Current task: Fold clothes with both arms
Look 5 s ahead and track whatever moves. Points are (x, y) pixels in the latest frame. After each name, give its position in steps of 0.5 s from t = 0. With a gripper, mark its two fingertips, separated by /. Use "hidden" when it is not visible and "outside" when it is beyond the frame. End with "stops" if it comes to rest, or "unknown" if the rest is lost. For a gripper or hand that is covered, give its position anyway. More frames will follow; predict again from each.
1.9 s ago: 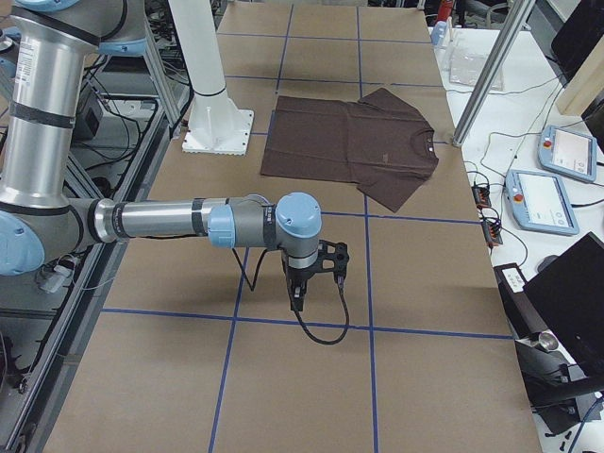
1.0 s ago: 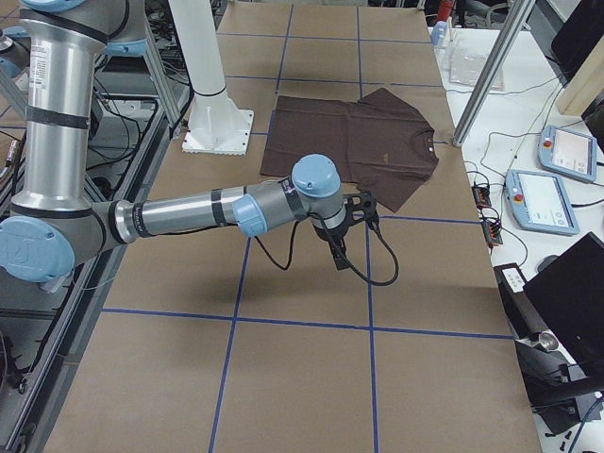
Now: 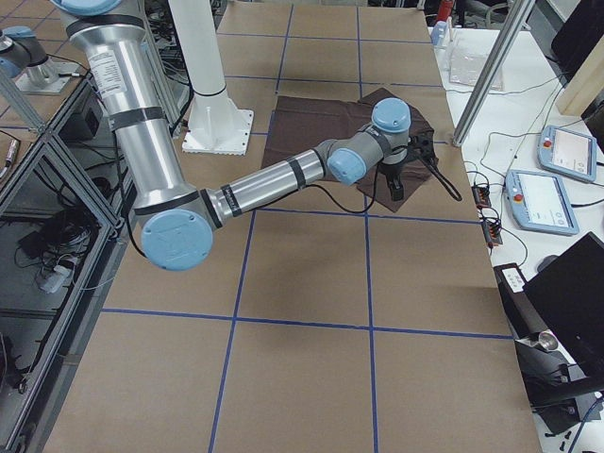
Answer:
robot's right gripper: (388, 171)/(396, 196) (400, 172)/(403, 195) (401, 185)/(404, 204) (398, 193)/(400, 211) (396, 196)/(398, 213) (396, 197)/(398, 213) (398, 199)/(398, 201) (397, 174)/(397, 174) (391, 148)/(391, 149) (396, 153)/(396, 154) (400, 152)/(399, 156)

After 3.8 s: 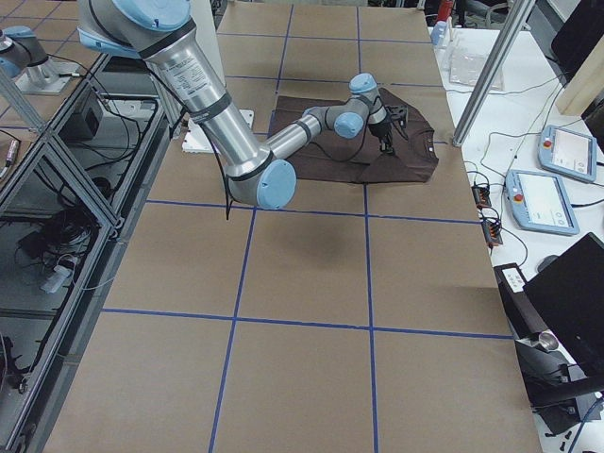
robot's left gripper: outside outside outside outside outside/(354, 3) (373, 32)/(370, 39) (380, 59)/(381, 64) (385, 82)/(386, 85) stops
robot's right gripper: (392, 153)/(392, 154) (394, 149)/(394, 149) (398, 156)/(397, 157) (404, 140)/(403, 151) (404, 134)/(407, 152) (394, 152)/(401, 172) (389, 167)/(396, 189) stops

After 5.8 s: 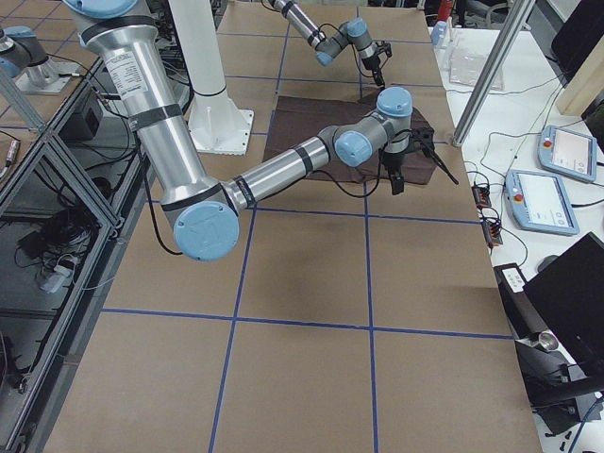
robot's left gripper: (383, 87)/(384, 92) (382, 88)/(382, 92) (382, 88)/(382, 92) (382, 88)/(382, 92) (382, 90)/(382, 91) (382, 90)/(382, 90) (378, 104)/(378, 104) (382, 112)/(382, 112) (382, 106)/(383, 112) (364, 87)/(361, 96) (338, 85)/(335, 92)
robot's right gripper: (388, 170)/(395, 193) (388, 171)/(395, 194) (388, 171)/(395, 194) (388, 172)/(395, 194) (388, 172)/(395, 194) (388, 172)/(394, 195) (388, 172)/(394, 195) (388, 172)/(395, 194) (387, 167)/(394, 190) (370, 148)/(373, 169) (328, 132)/(327, 152)

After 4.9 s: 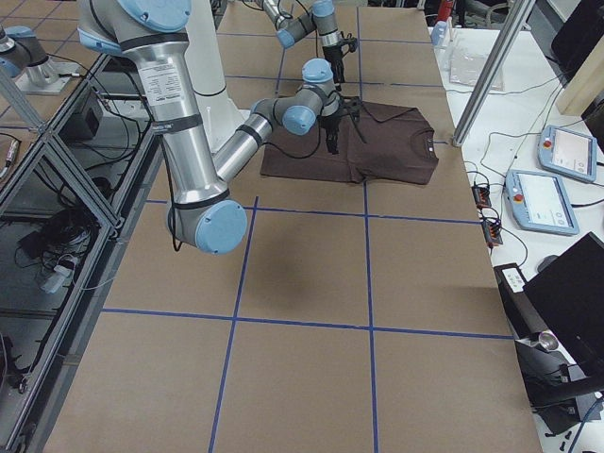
robot's left gripper: (343, 85)/(340, 92) (319, 85)/(316, 92) (298, 94)/(297, 98) (289, 95)/(289, 100) (286, 95)/(285, 100) (285, 96)/(284, 101) (284, 96)/(283, 101) (283, 96)/(282, 101) stops
robot's right gripper: (337, 133)/(337, 154) (296, 138)/(292, 157) (281, 142)/(276, 161) stops

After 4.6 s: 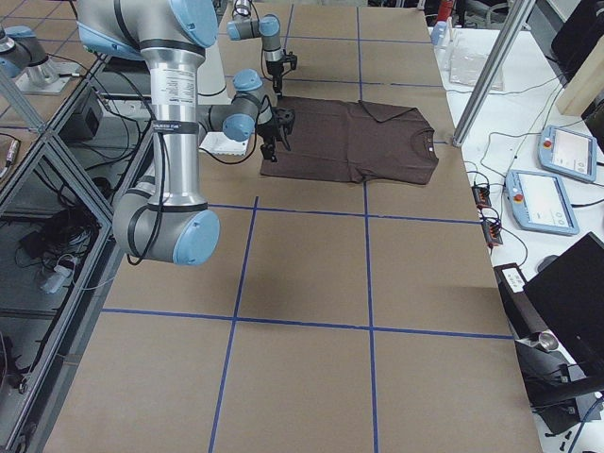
robot's right gripper: (280, 142)/(275, 161) (276, 143)/(271, 161) (272, 149)/(266, 165) (270, 152)/(265, 168) (271, 159)/(265, 174) (271, 163)/(266, 175) (270, 164)/(266, 174) (269, 168)/(268, 171) (268, 169)/(266, 175) stops

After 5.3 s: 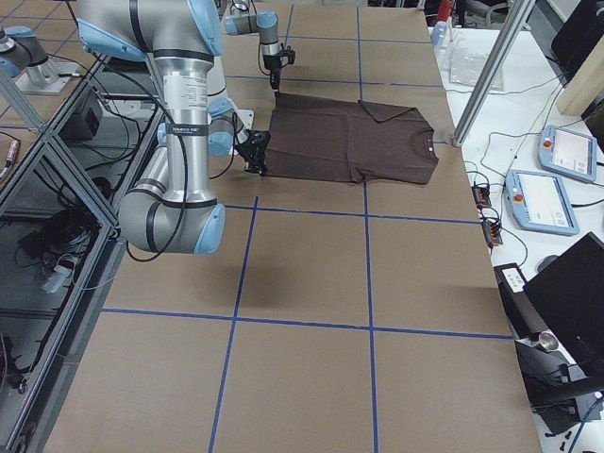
dark brown T-shirt: (348, 141) (347, 139) (340, 137) (323, 131) (318, 129) (327, 132) (334, 135) stops
robot's left gripper: (278, 97)/(278, 98) (278, 97)/(278, 97) (271, 81)/(271, 81) (257, 45)/(256, 45) (279, 52)/(279, 52) (318, 58)/(318, 59) (346, 79)/(346, 79) (357, 93)/(357, 93) (358, 96)/(358, 96) (358, 93)/(358, 98) (351, 82)/(348, 93)
robot's right gripper: (266, 171)/(264, 176) (265, 171)/(265, 172) (258, 153)/(258, 153) (245, 125)/(245, 125) (268, 122)/(268, 123) (313, 130)/(312, 130) (345, 148)/(345, 149) (359, 170)/(359, 170) (360, 175)/(360, 175) (361, 176)/(359, 182) (359, 161)/(358, 177)

